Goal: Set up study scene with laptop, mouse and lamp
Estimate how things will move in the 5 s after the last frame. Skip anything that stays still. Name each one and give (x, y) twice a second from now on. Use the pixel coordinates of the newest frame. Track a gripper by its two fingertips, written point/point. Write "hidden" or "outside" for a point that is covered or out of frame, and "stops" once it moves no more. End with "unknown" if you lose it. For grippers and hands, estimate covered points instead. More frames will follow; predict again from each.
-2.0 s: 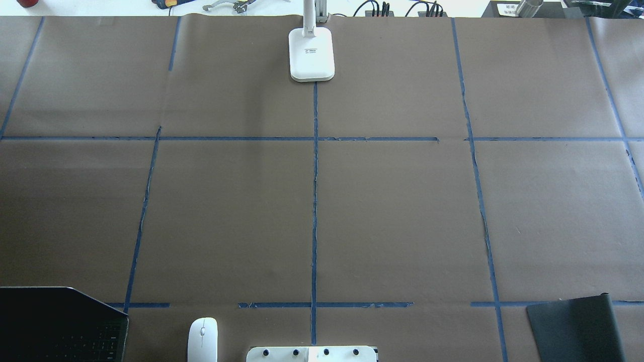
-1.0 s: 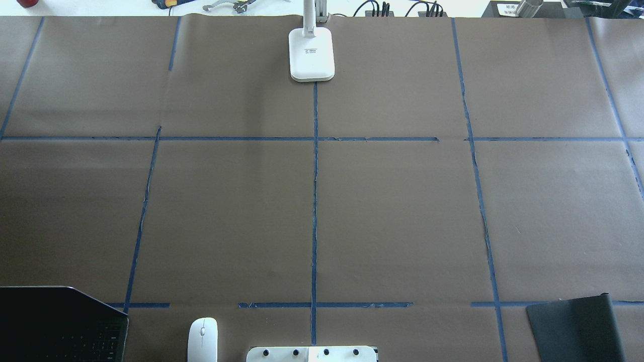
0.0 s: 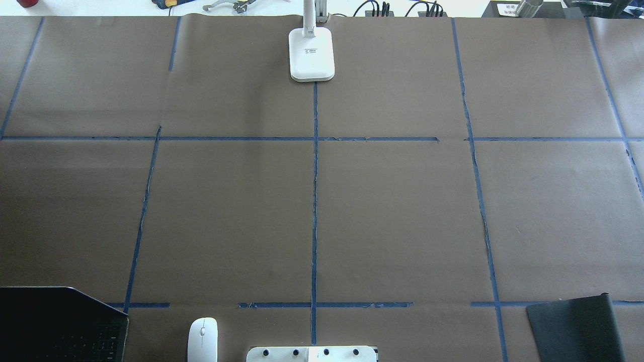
grey laptop: (52, 337) (52, 337) (52, 337) (52, 337) (52, 337) (53, 333) (54, 329) (54, 326) (84, 283) (114, 240) (158, 192)
robot's left gripper: outside outside outside outside outside outside outside outside (7, 253)/(6, 256) (53, 190)/(53, 193) (132, 114)/(131, 116)

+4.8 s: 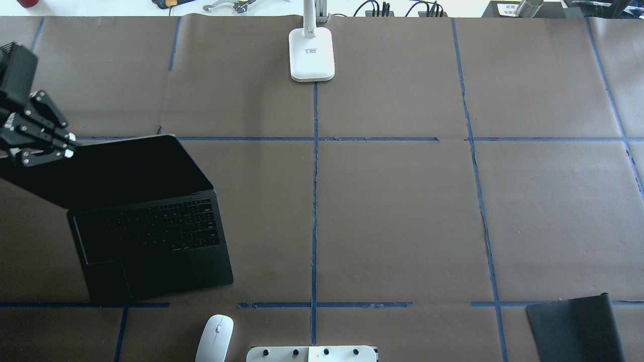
grey laptop: (129, 217) (217, 140) (261, 113) (282, 110) (298, 108) (301, 115) stops
robot's left gripper: (102, 141)/(101, 143) (195, 64)/(195, 66) (279, 40)/(279, 42) (293, 39)/(294, 40) (291, 40)/(291, 43) (264, 38)/(266, 56) (226, 51)/(229, 84) (171, 80)/(174, 115) (86, 85)/(89, 127) outside outside

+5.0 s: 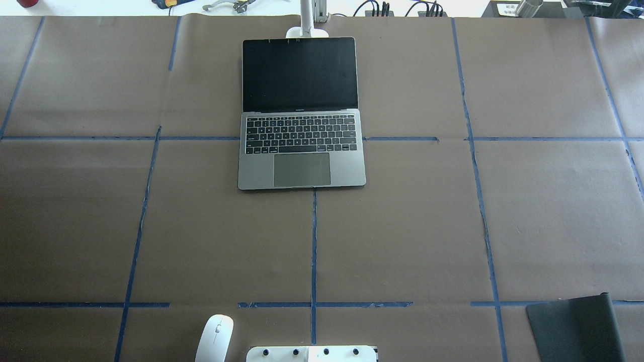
dark grey mouse pad: (576, 334) (576, 334) (576, 334) (576, 334) (576, 334) (577, 336) (563, 328) (499, 265) (423, 198) (414, 160) (416, 143)
robot's right gripper: outside outside (612, 265)/outside (604, 289)/(633, 288) (587, 304)/(613, 302) (593, 306)/(595, 305) (578, 294)/(578, 294) (514, 232)/(514, 232) (436, 164)/(436, 164) (419, 123)/(420, 123) (431, 112)/(434, 113)

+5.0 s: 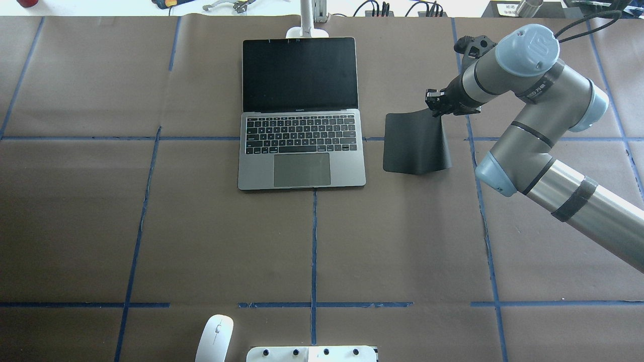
robot's left gripper: outside outside outside outside/(31, 184) (88, 239)/(130, 257) (148, 324)/(191, 339) (177, 344)/(220, 355) (187, 344)/(229, 354) (197, 343)/(235, 354) (198, 343)/(232, 353) (202, 345)/(230, 354)
robot's right gripper: (431, 112)/(434, 113) (423, 112)/(452, 117) (460, 122)/(494, 123) (553, 146)/(589, 136) outside outside outside stops

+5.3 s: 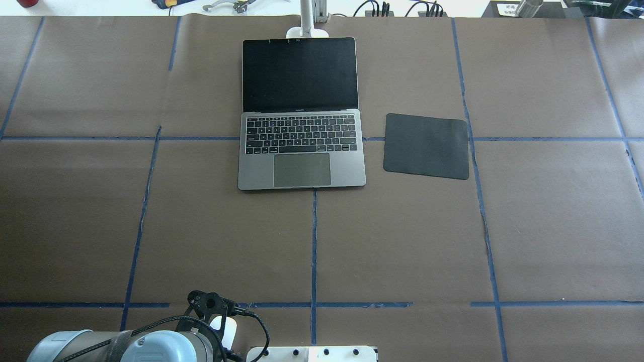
white computer mouse: (220, 342) (231, 288) (255, 240) (316, 203) hidden hidden hidden hidden hidden (412, 144) (412, 144)
robot's left gripper: (204, 341)/(231, 349) (205, 291)/(233, 296) (244, 239)/(272, 242) (313, 195)/(340, 197) (374, 167)/(399, 166) (399, 145)/(423, 140) (403, 136)/(435, 126) (406, 143)/(444, 135) (362, 156)/(400, 156) (271, 171)/(311, 180) (211, 174)/(251, 188)

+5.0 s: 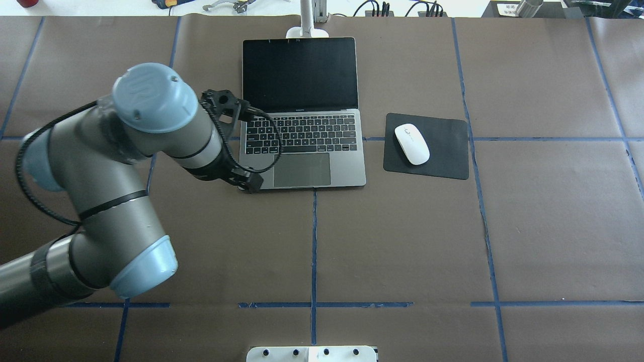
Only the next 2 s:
robot's left gripper: (211, 174)/(251, 188) (96, 154)/(132, 175) outside outside outside

